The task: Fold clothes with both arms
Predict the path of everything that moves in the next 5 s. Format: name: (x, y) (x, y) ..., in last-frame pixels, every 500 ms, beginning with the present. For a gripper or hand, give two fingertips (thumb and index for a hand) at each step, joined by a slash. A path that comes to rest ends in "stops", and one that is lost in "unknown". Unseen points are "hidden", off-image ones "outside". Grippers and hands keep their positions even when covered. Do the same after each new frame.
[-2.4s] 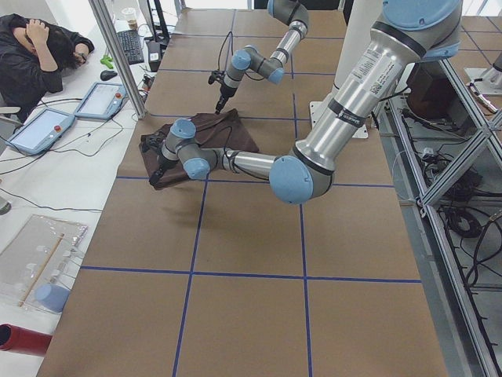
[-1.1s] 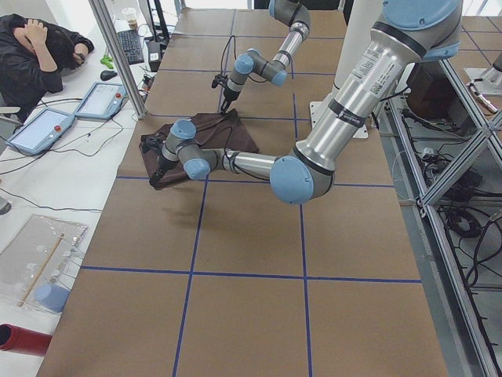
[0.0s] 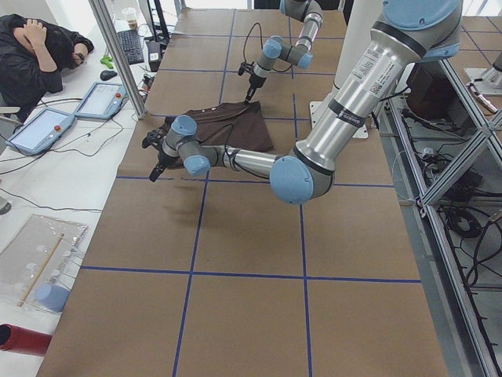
dark brown shirt: (220, 132) (240, 122) (243, 121) stops
hand on the left: (23, 29)/(28, 20) (23, 29)/(28, 20) (20, 29)/(24, 20) (16, 29)/(19, 20) stops
hand on the right: (73, 56)/(77, 64) (74, 56)/(77, 64) (74, 59)/(75, 67) (75, 62)/(73, 70) (71, 63)/(67, 70) (66, 62)/(61, 67) (62, 62)/(56, 65) (67, 59)/(65, 64) (72, 57)/(73, 64) stops
robot's left gripper: (153, 180)/(164, 167) (153, 178)/(164, 165) (155, 176)/(166, 163) (158, 176)/(169, 163) (158, 177)/(169, 163) (158, 178)/(169, 164) (158, 178)/(169, 165) (158, 178)/(169, 164) (159, 179)/(170, 165) (165, 172)/(175, 157) (207, 151)/(214, 133)
robot's right gripper: (245, 103)/(245, 103) (271, 96)/(271, 96) (276, 96)/(277, 94) (282, 99)/(281, 92) (282, 101)/(281, 97) (282, 100)/(282, 99) (282, 99)/(282, 99) (282, 96)/(282, 96) (284, 97)/(284, 96) (286, 92)/(284, 85) (279, 82)/(278, 77)

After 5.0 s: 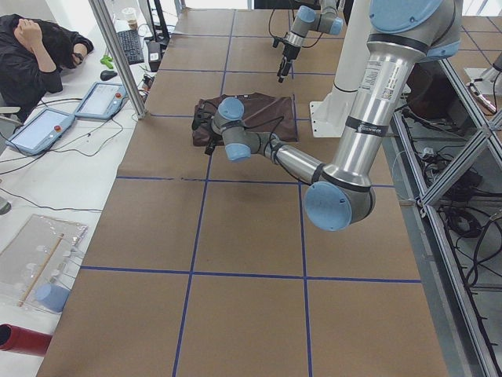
robot's left gripper: (206, 152)/(213, 134) (251, 135)/(252, 116) (283, 134)/(279, 123) (292, 141)/(287, 130) (295, 141)/(290, 131) (295, 138)/(291, 130) (294, 139)/(291, 131) (293, 135)/(293, 134) stops
robot's right gripper: (279, 82)/(278, 77) (268, 74)/(269, 70) (265, 71)/(266, 68) (264, 71)/(266, 67) (264, 70)/(265, 67) (264, 70)/(265, 67) (264, 71)/(265, 67) (263, 73)/(265, 69) (265, 82)/(270, 77) (274, 95)/(279, 88) (277, 100)/(280, 94)

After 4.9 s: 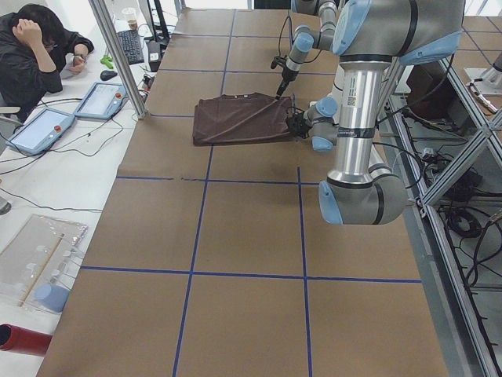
robot's left gripper: (293, 131)/(293, 131) (293, 130)/(293, 130) (293, 131)/(293, 130) (293, 130)/(293, 130) (293, 130)/(293, 130) (293, 130)/(293, 130) (293, 118)/(293, 117) (302, 97)/(302, 97) (290, 94)/(290, 94) (258, 104)/(258, 104) (232, 117)/(232, 117)
robot's right gripper: (276, 99)/(280, 92) (278, 102)/(282, 95) (279, 102)/(282, 96) (279, 103)/(282, 97) (279, 103)/(281, 99) (280, 101)/(280, 101) (279, 94)/(279, 93) (286, 77)/(286, 77) (273, 78)/(273, 77) (250, 83)/(250, 82) (234, 96)/(235, 95)

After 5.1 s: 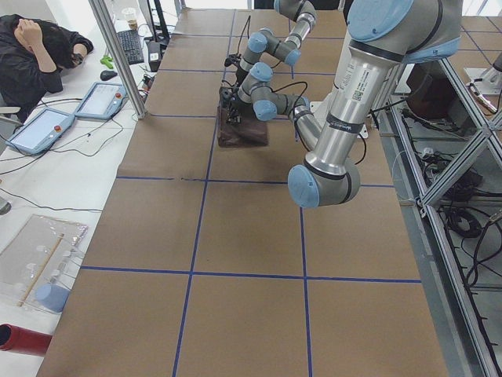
robot's left gripper: (228, 122)/(228, 122) (223, 131)/(223, 131) (221, 136)/(221, 129) (218, 139)/(220, 123) (218, 137)/(220, 121) (218, 137)/(220, 121) (219, 137)/(221, 120) (222, 138)/(224, 122) (228, 136)/(229, 120) (227, 136)/(227, 122) (216, 144)/(217, 130)
robot's right gripper: (233, 97)/(234, 96) (233, 98)/(233, 98) (231, 100)/(234, 96) (237, 108)/(241, 98) (242, 117)/(243, 105) (234, 114)/(235, 101) (211, 101)/(214, 88) (199, 94)/(203, 82) (202, 91)/(205, 80) stops

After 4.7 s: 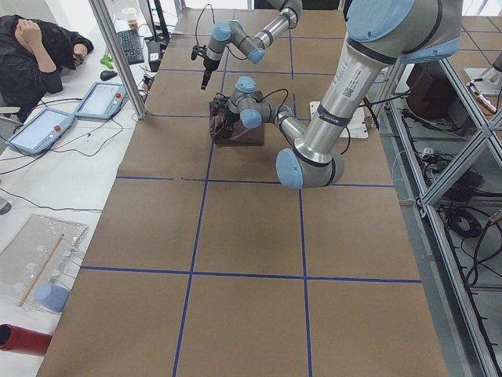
robot's left gripper: (224, 139)/(225, 125) (207, 149)/(208, 135) (196, 150)/(198, 137) (203, 143)/(206, 129) (210, 152)/(213, 139) (202, 159)/(207, 146) (188, 156)/(195, 143) (180, 169)/(192, 155) (182, 217)/(200, 199) (212, 269)/(224, 244) (236, 276)/(245, 248)
robot's right gripper: (202, 88)/(206, 78) (202, 88)/(206, 78) (203, 88)/(206, 78) (203, 88)/(206, 78) (203, 88)/(207, 78) (204, 88)/(207, 78) (205, 77)/(207, 67) (212, 39)/(211, 31) (231, 6)/outside (256, 3)/outside (260, 5)/outside

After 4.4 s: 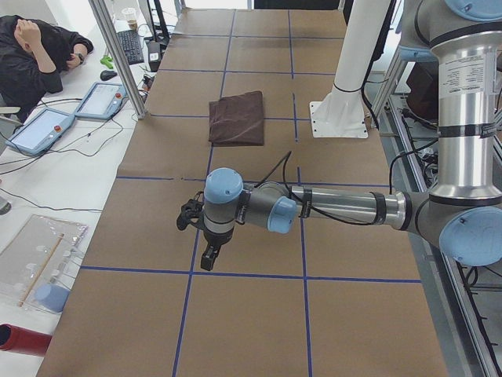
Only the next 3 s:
robot's left gripper: (209, 265)/(221, 241) (234, 276)/(243, 248) (240, 275)/(249, 248) (240, 274)/(249, 247) (231, 270)/(242, 243) stops

